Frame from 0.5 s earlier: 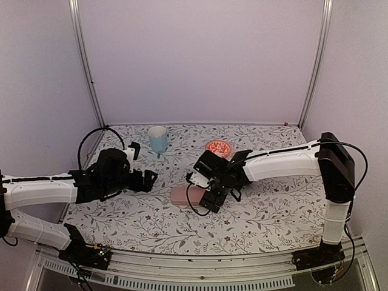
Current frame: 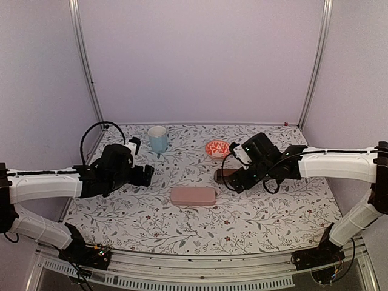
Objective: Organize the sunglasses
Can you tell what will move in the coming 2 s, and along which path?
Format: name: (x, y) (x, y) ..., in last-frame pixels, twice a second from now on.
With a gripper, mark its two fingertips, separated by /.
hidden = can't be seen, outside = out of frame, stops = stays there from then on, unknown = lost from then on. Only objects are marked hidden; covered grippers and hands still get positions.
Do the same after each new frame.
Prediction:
robot's left gripper: (130, 165)/(153, 170) (117, 149)/(140, 151) (109, 145)/(131, 145) (106, 141)/(128, 141) (102, 143)/(124, 143)
robot's right gripper: (230, 182)/(250, 168) (262, 150)/(285, 149) (271, 141)/(295, 143) (278, 136)/(301, 139) (277, 144)/(300, 144)

